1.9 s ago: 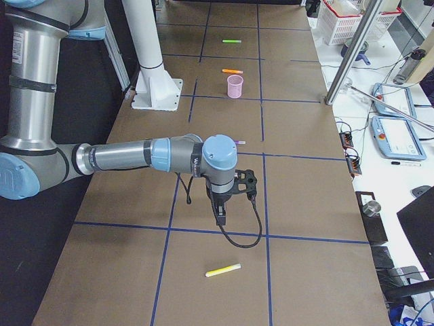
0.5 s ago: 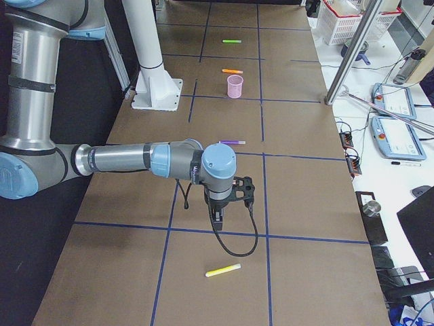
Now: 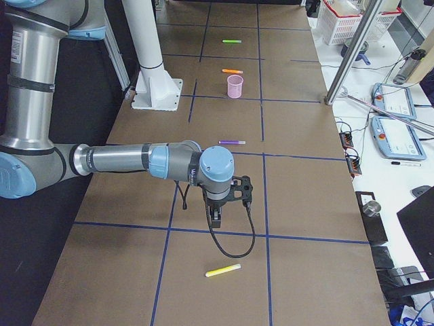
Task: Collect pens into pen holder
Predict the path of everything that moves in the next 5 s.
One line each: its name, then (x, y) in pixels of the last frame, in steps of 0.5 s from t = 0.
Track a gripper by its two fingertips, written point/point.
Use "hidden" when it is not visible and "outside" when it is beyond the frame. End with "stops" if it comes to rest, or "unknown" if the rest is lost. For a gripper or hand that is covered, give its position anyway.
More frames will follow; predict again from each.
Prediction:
green pen: (232, 41) (232, 41) (232, 41) (232, 41) (232, 41) (233, 42) (238, 43) (242, 44) (243, 51) (243, 59) (242, 66)
robot's left gripper: outside (237, 4)/(235, 9) (239, 23)/(239, 28) (239, 34)/(239, 40) (238, 39)/(238, 45) (237, 42)/(237, 44) (239, 43)/(239, 44) (249, 45)/(248, 46) (248, 51)/(246, 52) (249, 57)/(247, 57) (246, 63)/(245, 64)

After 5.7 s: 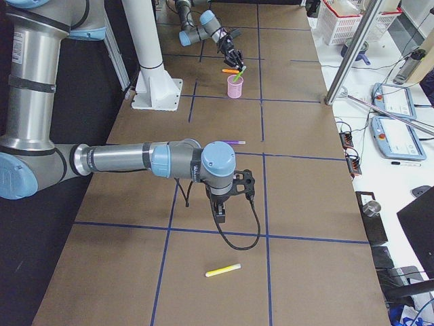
yellow pen: (223, 270) (223, 270) (223, 270) (223, 270) (223, 270) (223, 270) (223, 270) (223, 270) (223, 270) (225, 269) (231, 263)
robot's left gripper: (244, 71)/(242, 72) (245, 67)/(237, 73) (254, 53)/(246, 62) (257, 40)/(252, 48) (254, 28)/(249, 35) (253, 25)/(248, 33) (253, 24)/(248, 32) (253, 23)/(248, 31) stops
robot's right gripper: (218, 193)/(220, 217) (217, 197)/(219, 221) (227, 221)/(229, 244) (232, 247)/(237, 271) (223, 255)/(228, 278) (224, 254)/(228, 274) (223, 257)/(227, 274) (222, 260)/(226, 274) (221, 263)/(224, 275) (221, 264)/(223, 274) (221, 267)/(222, 272)

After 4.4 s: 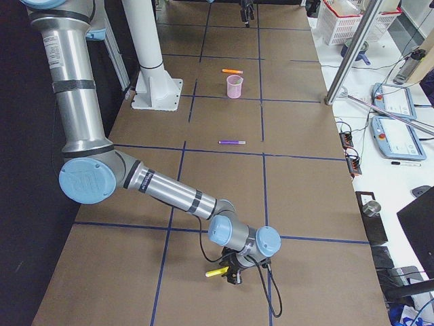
yellow pen: (223, 270) (230, 264) (236, 258) (243, 227) (251, 182) (258, 137) (257, 101) (246, 80) (238, 72) (235, 74) (236, 80)
robot's right gripper: (221, 263)/(224, 275) (221, 267)/(222, 272) (231, 260)/(232, 264) (249, 231)/(250, 235) (264, 183)/(265, 187) (262, 133)/(263, 136) (257, 100)/(258, 103) (245, 78)/(245, 80) (236, 71)/(236, 73) stops

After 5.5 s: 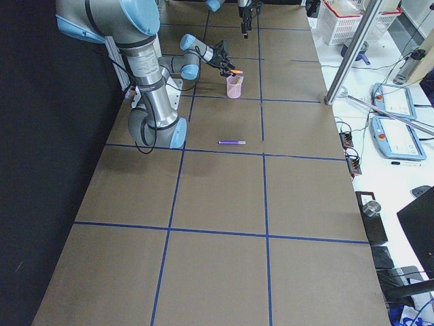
orange pen: (233, 71) hidden hidden hidden hidden hidden hidden hidden hidden hidden (243, 55)
robot's left gripper: (251, 32)/(247, 39) (244, 48)/(240, 55) (237, 59)/(235, 67) (233, 64)/(231, 71) (234, 67)/(232, 74) (235, 69)/(234, 73) (238, 70)/(236, 75) (238, 72)/(237, 75) (239, 71)/(238, 73) (243, 61)/(243, 62) (248, 56)/(247, 57)
robot's right gripper: (235, 69)/(235, 75) (233, 59)/(235, 72) (238, 71)/(239, 84) (242, 80)/(243, 94) (242, 84)/(242, 99) (241, 85)/(241, 99) (241, 85)/(241, 100) (241, 86)/(241, 100) (240, 86)/(241, 100) (242, 84)/(242, 99) (244, 87)/(244, 102)

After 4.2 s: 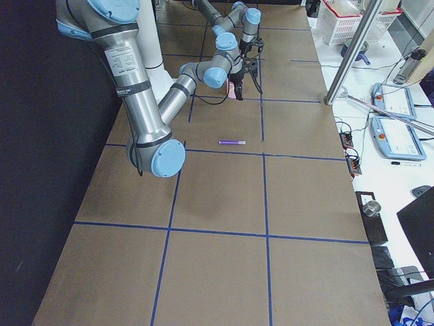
orange pen: hidden hidden (243, 55) hidden hidden hidden hidden hidden hidden (235, 86) (235, 86)
robot's left gripper: (241, 68)/(240, 69) (245, 57)/(245, 58) (250, 57)/(249, 58) (249, 64)/(248, 65) (247, 68)/(246, 69) (246, 72)/(245, 73) (245, 71)/(242, 75) (249, 64)/(243, 71) (254, 56)/(250, 63) (249, 42)/(247, 48) (249, 39)/(247, 45)
robot's right gripper: (241, 85)/(241, 100) (242, 85)/(243, 100) (244, 88)/(244, 104) (243, 92)/(244, 107) (243, 93)/(244, 108) (243, 93)/(244, 108) (243, 93)/(243, 108) (241, 103)/(241, 118) (236, 124)/(236, 138) (235, 134)/(237, 148) (235, 134)/(236, 146)

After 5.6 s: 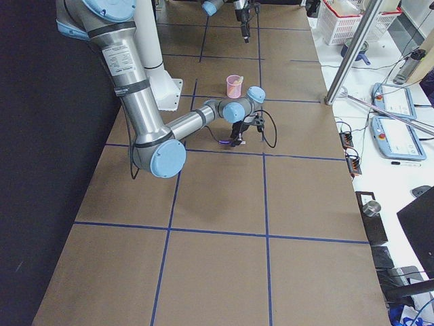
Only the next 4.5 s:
purple pen: (232, 142) (234, 135) (235, 128) (236, 117) (236, 99) (235, 81) (235, 72) (235, 70) stops
robot's right gripper: (232, 138)/(232, 146) (233, 141)/(233, 144) (236, 135)/(236, 138) (236, 112)/(236, 115) (233, 86)/(233, 88) (233, 75)/(233, 77) (235, 72)/(236, 74) (234, 69)/(236, 71) (236, 69)/(237, 71) (238, 70)/(239, 72)

